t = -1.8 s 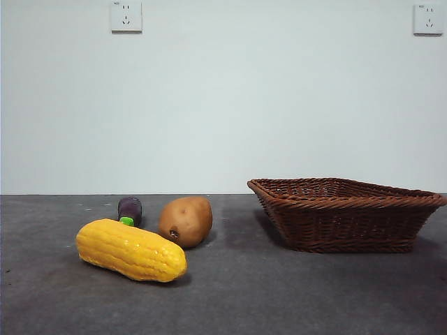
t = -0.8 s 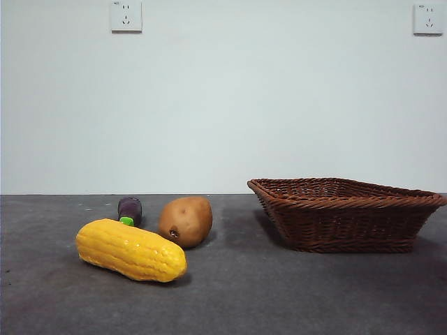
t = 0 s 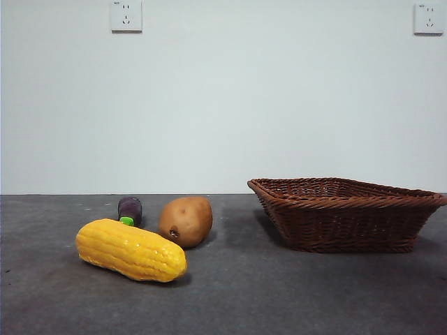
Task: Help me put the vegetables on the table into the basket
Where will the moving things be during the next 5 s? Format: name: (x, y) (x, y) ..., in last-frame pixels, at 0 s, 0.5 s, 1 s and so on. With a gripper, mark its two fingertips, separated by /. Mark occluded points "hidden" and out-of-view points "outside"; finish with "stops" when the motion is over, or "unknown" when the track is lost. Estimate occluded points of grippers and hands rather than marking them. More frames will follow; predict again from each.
brown wicker basket: (346, 215) (346, 215) (346, 215) (346, 215) (346, 215) (346, 215) (346, 213) (364, 162) (368, 119) (369, 90) (369, 91)
left gripper: outside outside (24, 100)/(0, 98) (25, 146)/(0, 137) (21, 173)/(0, 161) (16, 181)/(0, 169) (14, 182)/(0, 170) (43, 132)/(28, 121) (69, 192)/(79, 169) (93, 255)/(122, 222) (115, 267)/(129, 243)
right gripper: outside outside outside outside (384, 123)/(446, 134) (359, 172)/(416, 184) (368, 203)/(381, 205) (388, 154)/(395, 155) (403, 115)/(410, 116) (413, 87)/(420, 89) (413, 88)/(420, 89)

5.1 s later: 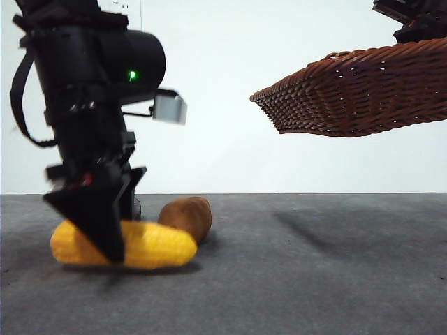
brown wicker basket: (369, 91) (378, 106) (352, 117) (336, 109) (322, 100) (354, 113) (368, 121) (376, 127) (376, 127) (374, 124) (355, 112)
yellow corn cob: (124, 244) (228, 63) (277, 57) (241, 75) hidden hidden hidden (342, 131) (342, 131) hidden hidden
brown potato: (185, 222) (185, 222) (185, 222) (185, 222) (185, 222) (185, 222) (185, 222) (185, 218) (186, 194) (268, 63) (316, 55)
left gripper: (119, 262)/(128, 241) (254, 51)/(229, 83) (245, 59)/(307, 47) (217, 80)/(267, 70) (205, 97)/(246, 79) (163, 120)/(207, 104) (152, 177)/(210, 162) (151, 234)/(213, 226) (161, 202)/(210, 204) (237, 83)/(301, 68) (282, 81)/(355, 63)
right gripper: (413, 88)/(420, 89) (420, 94)/(427, 96) (383, 99)/(390, 100) (365, 92)/(372, 93) (350, 85)/(357, 86) (388, 96)/(395, 96) (407, 102)/(414, 103) (423, 106)/(430, 107) (423, 106)/(430, 107) (421, 104)/(428, 105) (395, 95)/(402, 96)

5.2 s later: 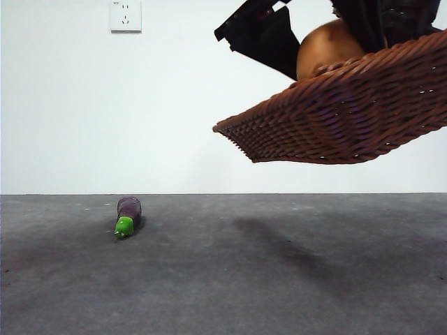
brown wicker basket: (346, 106) (342, 106) (351, 112) (353, 110) (353, 111) (351, 112) (353, 110) (351, 105) (302, 87) (280, 81) (306, 96)
brown potato: (337, 56) hidden (342, 96) (344, 94) (343, 94) (342, 96) (344, 94) hidden hidden hidden hidden
purple eggplant with green stem: (128, 216) (128, 216) (128, 216) (128, 216) (128, 216) (128, 216) (117, 210) (181, 51) (222, 43) hidden hidden
left gripper: (302, 83)/(379, 64) (300, 85)/(390, 60) (131, 94)/(195, 89) (100, 182)/(159, 171) (96, 210)/(154, 204) (104, 215)/(145, 211) (110, 205)/(131, 205) (162, 43)/(192, 36) (203, 40)/(239, 33) (203, 46)/(242, 31) outside
right gripper: (383, 91)/(390, 91) (376, 91)/(383, 92) (383, 96)/(390, 97) (385, 95)/(392, 96) (385, 96)/(392, 96) (383, 96)/(390, 97) (385, 95)/(392, 96) (377, 93)/(384, 94) (325, 80)/(332, 80) (303, 72)/(310, 73) (327, 87)/(334, 87)

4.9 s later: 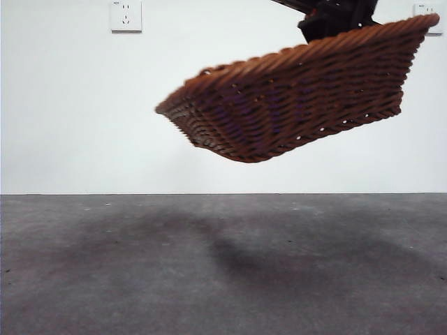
brown wicker basket: (295, 89) (346, 128) (347, 210) (346, 215) stops
brown potato: hidden (314, 118) (321, 195) (321, 200) stops
purple eggplant with green stem: hidden (299, 111) (309, 187) (310, 192) stops
right gripper: (315, 78)/(322, 79) (374, 120)/(381, 122) (372, 197)/(380, 199) (376, 127)/(424, 137) outside outside outside outside (427, 35)/(446, 38) (403, 13)/(446, 14) (402, 12)/(446, 13)

